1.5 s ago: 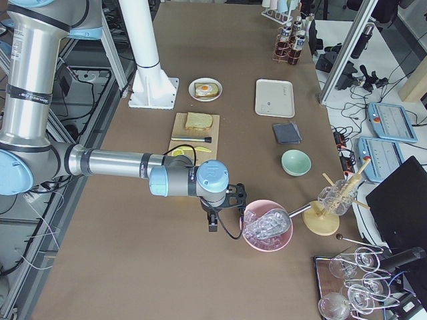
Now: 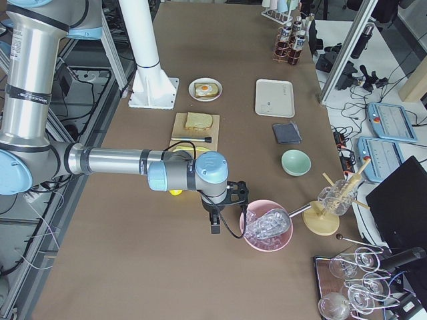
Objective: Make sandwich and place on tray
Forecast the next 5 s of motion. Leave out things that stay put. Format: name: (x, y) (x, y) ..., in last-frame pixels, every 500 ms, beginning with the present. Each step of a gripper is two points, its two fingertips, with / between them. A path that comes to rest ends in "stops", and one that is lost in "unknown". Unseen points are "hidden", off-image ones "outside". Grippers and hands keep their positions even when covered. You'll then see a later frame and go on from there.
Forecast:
robot's left gripper: outside outside outside outside (251, 9)/(249, 13) (244, 31)/(243, 34) (235, 47)/(235, 51) (232, 52)/(231, 56) stops
robot's right gripper: (215, 205)/(216, 229) (225, 191)/(228, 214) (241, 164)/(248, 185) (244, 148)/(250, 169) (242, 134)/(243, 154) (226, 120)/(224, 137) (208, 116)/(204, 131) (194, 117)/(191, 129) (190, 121)/(188, 130) stops

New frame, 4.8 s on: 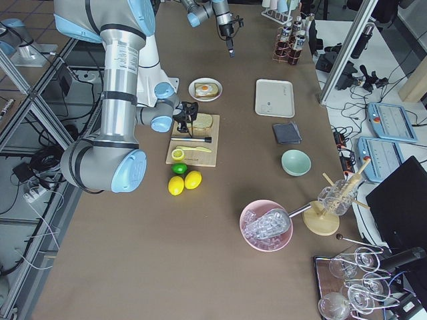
plain bread slice: (199, 121) (204, 114) (208, 106) (211, 99) (209, 95) (207, 91) (206, 88) (206, 88) (206, 87) hidden hidden
robot's left gripper: (232, 53)/(232, 56) (232, 53)/(232, 56) (232, 52)/(232, 56) (232, 52)/(231, 55) (232, 52)/(231, 55) (232, 52)/(231, 55) (232, 52)/(231, 55) (232, 53)/(231, 56) (229, 54)/(229, 58) (222, 60)/(222, 64) (210, 68)/(210, 72)
robot's right gripper: (189, 124)/(188, 132) (188, 125)/(188, 128) (194, 116)/(194, 117) (200, 98)/(200, 99) (199, 83)/(199, 83) (197, 83)/(197, 84) (196, 86)/(196, 86) (199, 82)/(200, 89) (218, 85)/(218, 98) (242, 100)/(241, 114) (247, 113)/(248, 127)

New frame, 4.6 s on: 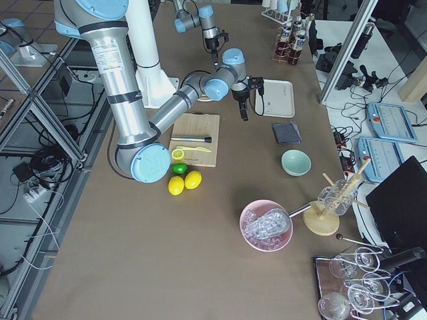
plain bread slice: hidden hidden hidden (206, 87) (206, 87) (209, 85) (228, 82) (249, 78) (265, 81) (276, 89) (275, 91)
round white plate: (206, 89) (206, 89) (206, 89) (206, 89) (206, 89) (209, 88) (230, 84) (252, 81) (268, 83) (278, 91) (277, 94)
bread slice with fried egg: hidden hidden hidden hidden hidden hidden hidden (263, 81) (268, 85) (279, 93) (277, 95)
robot's left gripper: (219, 62)/(218, 66) (208, 70)/(208, 74) (205, 75)/(205, 78) (204, 78)/(204, 81) (205, 80)/(205, 80) (213, 77)/(213, 77) (230, 71)/(230, 71) (248, 67)/(248, 68) (267, 72)/(267, 72) (273, 78)/(273, 78) (271, 80)/(271, 81)
robot's right gripper: (244, 105)/(245, 118) (247, 116)/(248, 131) (246, 120)/(247, 135) (246, 120)/(247, 135) (246, 120)/(247, 135) (245, 122)/(247, 137) (241, 136)/(244, 150) (241, 148)/(245, 164) (238, 162)/(243, 180) (236, 169)/(242, 187) (237, 171)/(242, 189)

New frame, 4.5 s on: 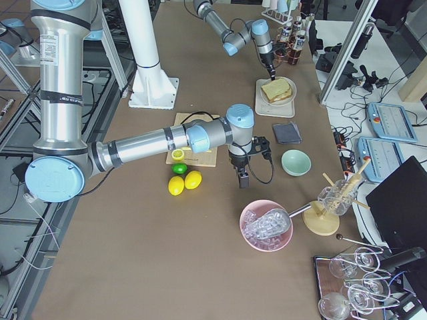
robot's left gripper: (273, 78)/(273, 78) (271, 80)/(271, 81) (265, 71)/(267, 77) (252, 56)/(253, 61) (250, 33)/(248, 39) (250, 3)/(247, 9) outside outside outside stops
robot's right gripper: (236, 169)/(242, 187) (237, 171)/(242, 189) (234, 174)/(240, 192) (231, 182)/(238, 201) (228, 196)/(235, 217) (223, 206)/(229, 228) (219, 214)/(223, 237) (216, 214)/(220, 238) (216, 213)/(219, 236) (211, 206)/(214, 229) (210, 207)/(213, 229)

